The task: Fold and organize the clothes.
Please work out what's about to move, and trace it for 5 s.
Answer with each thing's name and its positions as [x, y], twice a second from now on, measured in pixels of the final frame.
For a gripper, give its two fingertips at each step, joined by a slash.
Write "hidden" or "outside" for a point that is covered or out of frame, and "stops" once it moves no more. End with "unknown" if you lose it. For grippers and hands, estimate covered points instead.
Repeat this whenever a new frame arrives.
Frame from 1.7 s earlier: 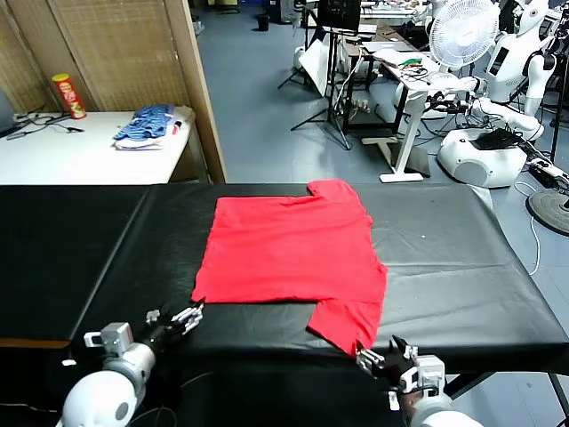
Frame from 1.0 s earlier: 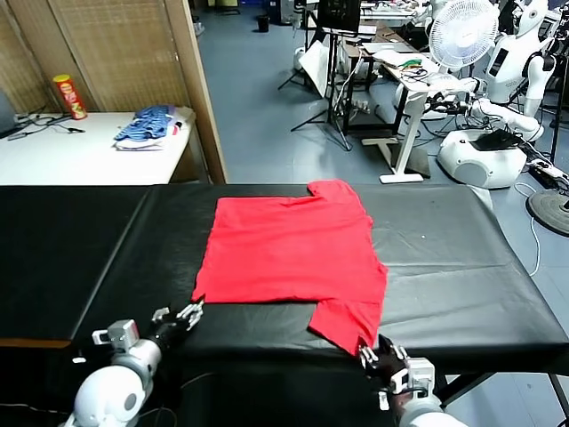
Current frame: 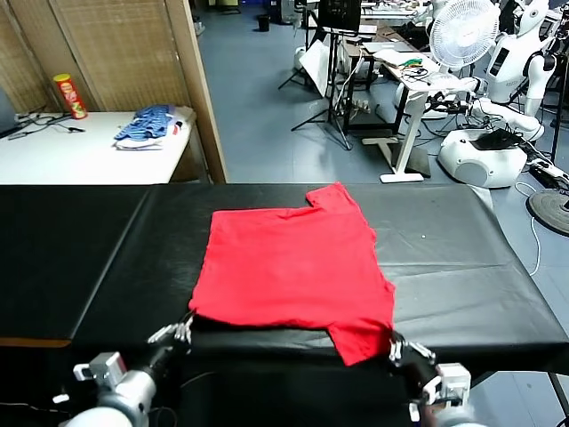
red T-shirt: [301, 271] [299, 262] [296, 252] [294, 253] [293, 261] [291, 268] [290, 275] stops
robot's left gripper: [196, 300]/[199, 300] [201, 258]/[203, 258] [200, 257]/[206, 257] [188, 283]/[219, 281] [202, 290]/[209, 290] [192, 305]/[195, 305] [175, 320]/[199, 323] [185, 271]/[218, 274] [196, 227]/[225, 227] [203, 233]/[222, 232] [213, 234]/[215, 234]
robot's right gripper: [385, 287]/[382, 287] [377, 246]/[375, 246] [384, 253]/[362, 258] [391, 276]/[367, 281] [382, 287]/[380, 288] [383, 322]/[380, 322] [407, 320]/[373, 326] [407, 226]/[373, 231] [374, 208]/[346, 212] [356, 215]/[337, 217] [343, 208]/[341, 208]

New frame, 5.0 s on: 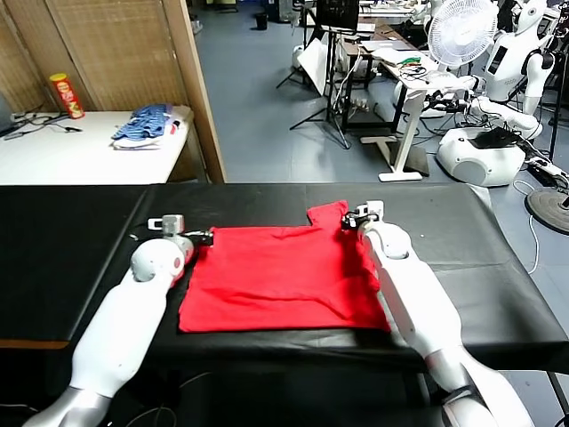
red T-shirt: [289, 277] [285, 281] [282, 285] [283, 293] stops
robot's left gripper: [213, 234]/[215, 234] [201, 232]/[204, 233] [194, 244]/[197, 244] [192, 274]/[195, 275] [180, 280]/[205, 286] [190, 262]/[221, 262] [201, 269]/[216, 269] [198, 263]/[201, 263] [180, 258]/[202, 259] [175, 272]/[205, 266] [185, 287]/[214, 280]
robot's right gripper: [343, 208]/[341, 208] [359, 213]/[357, 213] [369, 253]/[366, 253] [367, 269]/[365, 270] [392, 259]/[366, 264] [393, 248]/[363, 250] [372, 258]/[366, 258] [371, 260]/[368, 260] [401, 253]/[371, 253] [403, 257]/[369, 258] [402, 257]/[368, 258]

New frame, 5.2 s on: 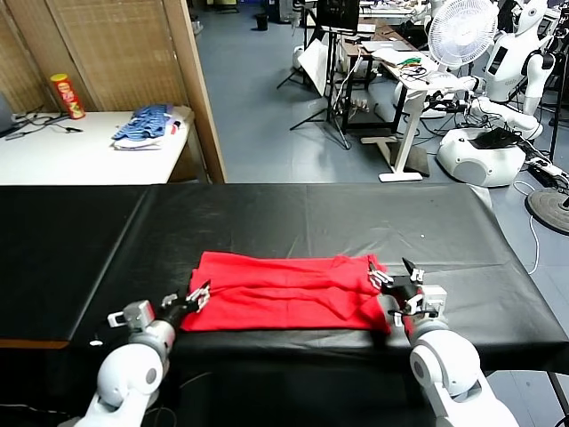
red T-shirt: [284, 294] [248, 291] [224, 288] [249, 284] [259, 285] [260, 287] [260, 287] [260, 287] [260, 287] [231, 283] [156, 273]
robot's left gripper: [188, 288]/[213, 282] [191, 279]/[194, 279] [133, 269]/[136, 270] [224, 262]/[227, 262] [284, 266]/[288, 266] [279, 254]/[304, 256] [221, 256]/[253, 256] [201, 273]/[228, 265] [219, 280]/[228, 275] [202, 274]/[205, 273] [126, 257]/[130, 257]
robot's right gripper: [403, 257]/[369, 258] [406, 256]/[372, 257] [404, 259]/[370, 259] [416, 265]/[381, 265] [413, 268]/[378, 268] [369, 260]/[336, 266] [328, 265]/[298, 278] [330, 257]/[298, 267] [343, 244]/[309, 250] [379, 256]/[343, 259] [390, 262]/[354, 264]

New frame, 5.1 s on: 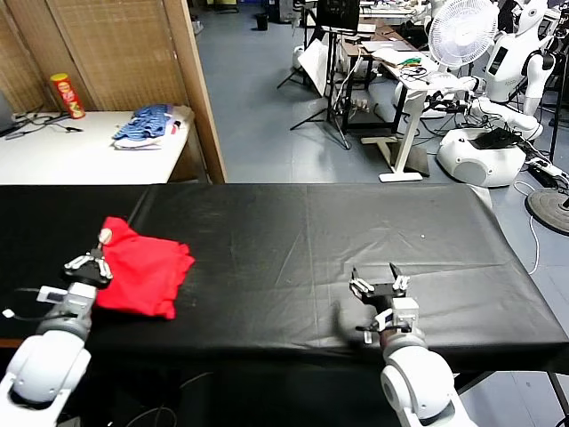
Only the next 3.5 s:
red T-shirt: [140, 271] [172, 266] [220, 278] [233, 283] [250, 278] [278, 276] stops
robot's left gripper: [109, 250]/[113, 251] [185, 258]/[188, 259] [256, 262]/[259, 262] [256, 248]/[289, 254] [224, 255]/[259, 260] [195, 265]/[232, 269] [177, 298]/[215, 302] [158, 341]/[197, 342]
robot's right gripper: [389, 263]/[353, 265] [394, 268]/[358, 270] [370, 268]/[335, 273] [311, 284]/[280, 290] [284, 284]/[276, 285] [335, 260]/[325, 266] [404, 290]/[366, 295] [422, 360]/[379, 361]

